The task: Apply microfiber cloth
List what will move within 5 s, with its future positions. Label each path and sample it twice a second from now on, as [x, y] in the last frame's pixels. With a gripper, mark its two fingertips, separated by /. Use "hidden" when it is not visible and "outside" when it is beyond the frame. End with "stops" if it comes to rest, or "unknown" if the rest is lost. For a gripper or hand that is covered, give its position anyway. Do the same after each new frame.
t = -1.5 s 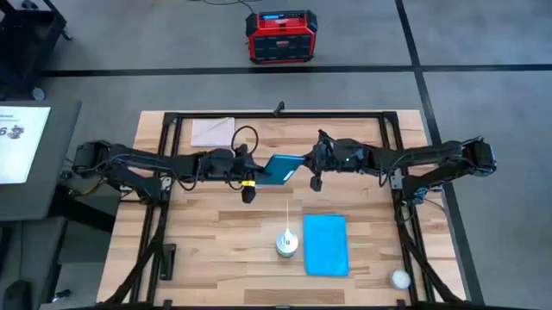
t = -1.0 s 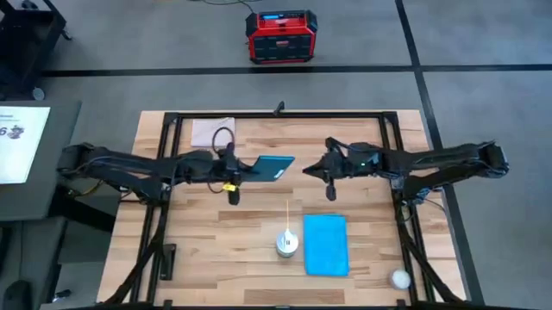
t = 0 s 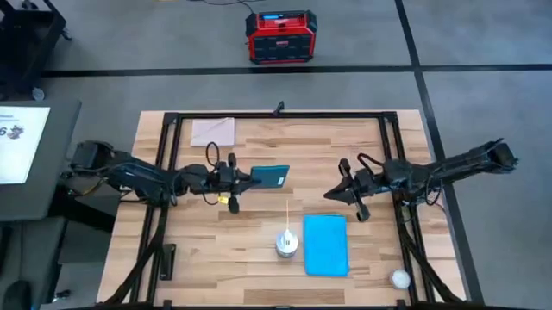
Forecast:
teal tablet: [269, 177] [270, 177] [271, 177] [278, 175] [286, 174] [285, 173] [285, 171] [285, 171] [284, 171] [283, 172] [279, 173]
left gripper: [262, 182]/[261, 178] [263, 181]/[262, 177] [264, 180]/[263, 177] [270, 178]/[269, 175] [279, 178]/[278, 174] [279, 176]/[278, 173] [279, 175]/[278, 171] [279, 175]/[278, 171] [278, 175]/[277, 172] [277, 177]/[276, 174] [273, 180]/[272, 176]
right gripper: [323, 195]/[324, 197] [311, 206]/[312, 208] [298, 218]/[299, 220] [298, 219]/[298, 221] [296, 218]/[297, 221] [291, 219]/[292, 222] [288, 219]/[290, 223] [287, 224]/[289, 227] stops

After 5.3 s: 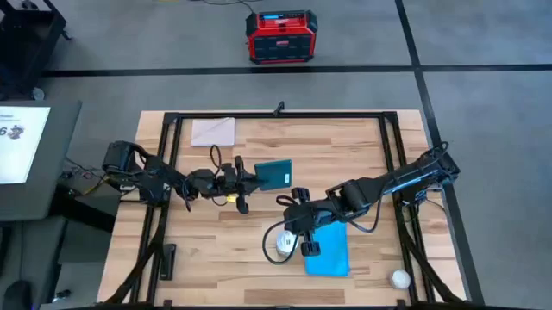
right gripper: [287, 227]/[289, 231] [284, 227]/[285, 231] [284, 226]/[286, 229] [285, 225]/[287, 228] [291, 224]/[292, 227] [305, 222]/[306, 225] [322, 220]/[323, 223] [334, 223]/[336, 226] [332, 217]/[333, 220] [328, 215]/[331, 220] [326, 220]/[332, 236]

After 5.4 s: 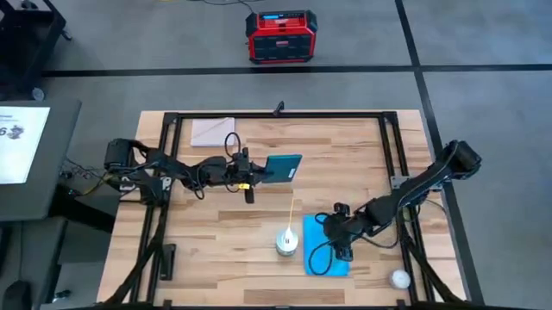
teal tablet: [281, 169] [282, 170] [282, 170] [281, 171] [281, 169] [281, 165] [280, 156] [285, 152] [289, 160] stops
blue microfiber cloth: [326, 245] [326, 245] [326, 245] [325, 245] [320, 243] [319, 226] [312, 204] [298, 188] [296, 185] [292, 188] [299, 181]
left gripper: [274, 174]/[273, 171] [275, 175]/[274, 171] [275, 175]/[274, 171] [274, 176]/[273, 172] [274, 174]/[273, 171] [274, 171]/[273, 167] [274, 164]/[273, 161] [281, 160]/[279, 157] [284, 170]/[282, 166] stops
right gripper: [323, 222]/[331, 245] [323, 224]/[330, 246] [324, 226]/[331, 247] [321, 235]/[325, 246] [317, 237]/[320, 243] [319, 222]/[321, 226] [318, 202]/[318, 205] [310, 188]/[309, 191] [304, 176]/[304, 179] [298, 177]/[298, 181] [309, 169]/[308, 172]

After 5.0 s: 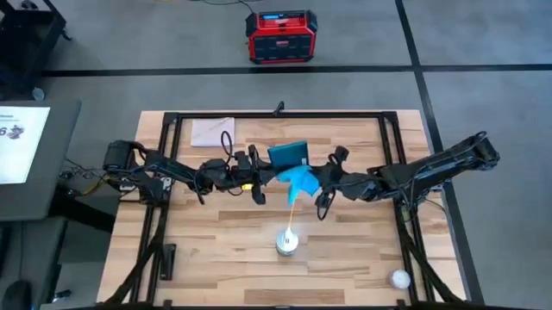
blue microfiber cloth: [299, 181] [299, 177] [298, 174] [296, 171] [293, 170] [289, 170] [288, 176] [297, 167] [301, 166] [295, 175] [300, 186]
right gripper: [309, 169]/[308, 172] [309, 164]/[308, 168] [309, 160]/[308, 164] [307, 158]/[306, 161] [303, 158]/[302, 161] [299, 158]/[298, 161] [297, 164]/[297, 168] [308, 154]/[307, 158] [312, 152]/[311, 156] [306, 162]/[305, 166] [310, 174]/[309, 178]

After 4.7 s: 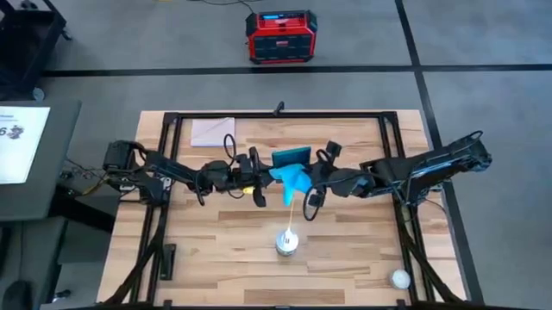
teal tablet: [292, 164] [284, 163] [277, 162] [275, 162] [275, 162] [276, 163] [276, 163] [276, 163] [276, 163] [276, 163] [275, 169]
blue microfiber cloth: [292, 180] [306, 189] [320, 199] [325, 211] [321, 214] [314, 217] [311, 220] stops
left gripper: [285, 173]/[283, 170] [277, 171]/[276, 168] [270, 169]/[269, 166] [268, 169]/[267, 165] [268, 169]/[268, 165] [269, 170]/[268, 166] [269, 170]/[268, 166] [269, 170]/[268, 166] [269, 170]/[268, 166] [269, 170]/[268, 167] [267, 174]/[266, 170]
right gripper: [302, 168]/[301, 171] [315, 179]/[314, 182] [329, 190]/[328, 193] [333, 203]/[332, 206] [327, 208]/[328, 212] [319, 209]/[321, 215] [316, 205]/[318, 219] [316, 202]/[318, 218] [316, 198]/[317, 213] [321, 199]/[322, 205] [325, 197]/[325, 200]

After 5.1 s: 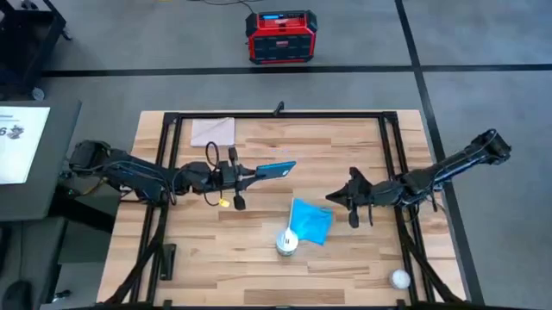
teal tablet: [274, 171] [275, 167] [262, 159] [259, 162] [266, 171] [273, 182] [276, 192] [282, 192] stops
left gripper: [267, 176]/[265, 171] [263, 171]/[262, 167] [254, 160]/[253, 158] [252, 164]/[250, 161] [257, 175]/[257, 171] [264, 186]/[264, 183] [268, 196]/[267, 193] [274, 196]/[274, 193] stops
right gripper: [325, 196]/[326, 199] [325, 196]/[326, 199] [325, 196]/[326, 199] [325, 197]/[326, 199] [324, 197]/[324, 200] [322, 196]/[324, 200] [322, 195]/[325, 200] [316, 197]/[320, 202] [311, 197]/[314, 202] [308, 191]/[312, 198] [304, 189]/[310, 196]

